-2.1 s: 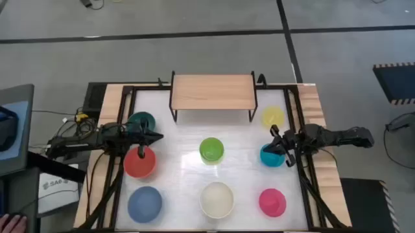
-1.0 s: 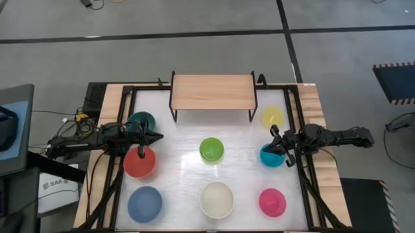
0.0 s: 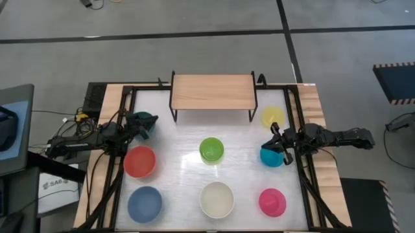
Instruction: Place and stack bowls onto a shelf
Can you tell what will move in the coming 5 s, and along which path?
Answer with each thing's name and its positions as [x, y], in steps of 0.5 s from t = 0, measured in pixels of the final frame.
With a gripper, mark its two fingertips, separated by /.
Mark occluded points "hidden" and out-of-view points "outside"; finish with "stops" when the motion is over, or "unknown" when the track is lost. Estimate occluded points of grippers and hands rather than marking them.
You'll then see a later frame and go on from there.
yellow bowl: [272, 117] [272, 117] [272, 117] [272, 117] [272, 117] [272, 117] [273, 117] [274, 116] [266, 109] stops
robot's left gripper: [159, 118]/[159, 118] [166, 116]/[166, 116] [171, 104]/[171, 104] [173, 87]/[176, 89] [173, 84]/[177, 86] [174, 89]/[178, 91] [174, 90]/[177, 93] [174, 90]/[177, 92] [173, 89]/[177, 91] [176, 92]/[179, 95] [176, 93]/[180, 96]
robot's right gripper: [262, 148]/[261, 147] [283, 104]/[283, 103] [275, 102]/[275, 102] [277, 107]/[278, 107] [280, 113]/[283, 114] [281, 120]/[289, 122] [281, 123]/[289, 125] [279, 124]/[287, 125] [273, 114]/[280, 116] [269, 110]/[274, 112] [267, 111]/[270, 112]

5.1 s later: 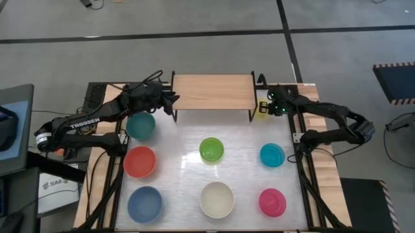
yellow bowl: [263, 108] [269, 100] [267, 83] [257, 70] [248, 76] [239, 82] [232, 87] [237, 84] [238, 86] [235, 90] [233, 91]
robot's left gripper: [176, 92]/[180, 95] [179, 92]/[182, 95] [183, 93]/[185, 96] [182, 89]/[184, 92] [197, 93]/[199, 97] [206, 80]/[211, 88] [214, 81]/[219, 88] [215, 84]/[220, 91] [205, 89]/[211, 95] [188, 89]/[193, 95] [177, 79]/[183, 84]
robot's right gripper: [268, 111]/[269, 111] [279, 101]/[279, 101] [279, 80]/[279, 80] [260, 67]/[260, 67] [237, 81]/[238, 81] [240, 78]/[240, 78] [241, 79]/[241, 79] [247, 75]/[248, 75] [245, 85]/[246, 85] [241, 86]/[245, 85] [244, 82]/[251, 80]

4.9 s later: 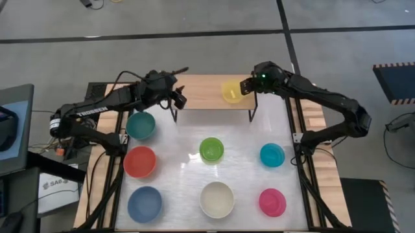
translucent light blue bowl: [272, 155] [272, 155] [272, 155] [272, 155] [272, 155] [271, 155] [269, 154] [263, 150] [251, 143] [242, 136] [238, 128]
robot's left gripper: [178, 80]/[184, 85] [178, 80]/[184, 85] [177, 81]/[183, 85] [178, 83]/[183, 87] [180, 90]/[185, 95] [180, 90]/[185, 95] [180, 90]/[185, 95] [180, 88]/[185, 93] [191, 87]/[196, 92] [196, 88]/[201, 94] [203, 93]/[207, 99]
robot's right gripper: [243, 82]/[250, 80] [252, 95]/[258, 92] [259, 110]/[265, 108] [270, 128]/[277, 125] [276, 147]/[283, 144] [276, 146]/[282, 142] [273, 147]/[277, 142] [271, 147]/[272, 147] [258, 136]/[258, 136] [248, 131]/[248, 131] [245, 122]/[245, 122]

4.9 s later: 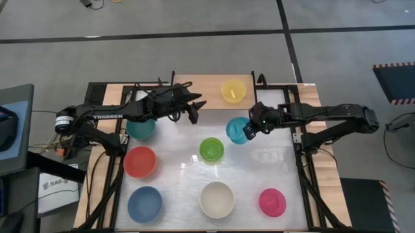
translucent light blue bowl: [239, 131] [235, 119] [237, 116] [240, 102] [243, 90] [241, 89] [238, 87] [235, 85] [234, 86] stops
robot's left gripper: [203, 94]/[207, 100] [210, 95]/[212, 99] [226, 94]/[228, 98] [230, 87]/[234, 94] [231, 85]/[235, 93] [229, 80]/[233, 89] [229, 79]/[231, 84] [227, 77]/[227, 77] [226, 77]/[226, 78] [224, 75]/[224, 75] [225, 79]/[225, 79]
robot's right gripper: [246, 124]/[247, 124] [243, 113]/[243, 113] [246, 109]/[246, 109] [251, 97]/[252, 97] [252, 86]/[252, 86] [252, 84]/[253, 84] [248, 83]/[249, 83] [245, 86]/[247, 84] [243, 85]/[250, 81] [251, 84]/[259, 80] [250, 87]/[258, 84]

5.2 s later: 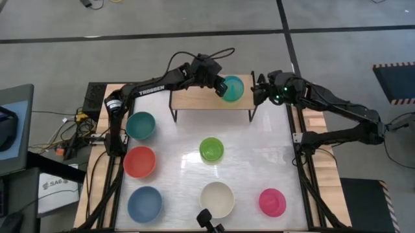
robot's left gripper: [225, 79]/[225, 79] [224, 77]/[227, 81] [225, 72]/[227, 76] [224, 78]/[225, 81] [219, 84]/[220, 87] [213, 77]/[214, 80] [224, 81]/[225, 83] [220, 76]/[222, 78] [220, 79]/[222, 81] [218, 82]/[220, 84] [222, 79]/[223, 81]
robot's right gripper: [250, 89]/[258, 86] [255, 101]/[263, 99] [258, 115]/[266, 112] [258, 133]/[267, 130] [245, 147]/[254, 143] [241, 106]/[248, 102] [233, 85]/[237, 83] [239, 81]/[243, 81] [236, 84]/[240, 82] [235, 82]/[239, 81] [243, 95]/[246, 92]

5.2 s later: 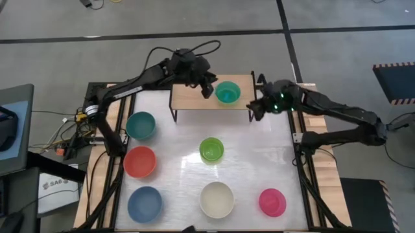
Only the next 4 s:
pink bowl: [272, 203] [272, 203] [272, 203] [272, 203] [272, 203] [272, 203] [264, 198] [249, 167] [238, 136]
robot's left gripper: [216, 76]/[217, 78] [200, 96]/[200, 97] [198, 111]/[199, 114] [194, 124]/[198, 130] [197, 136]/[199, 141] [197, 142]/[198, 149] [198, 140]/[199, 146] [207, 128]/[210, 134] [222, 123]/[225, 128]
robot's right gripper: [246, 106]/[250, 103] [248, 127]/[251, 124] [252, 154]/[254, 149] [259, 172]/[262, 166] [271, 189]/[275, 184] [274, 195]/[277, 190] [269, 190]/[270, 189] [255, 160]/[255, 160] [244, 127]/[244, 127]

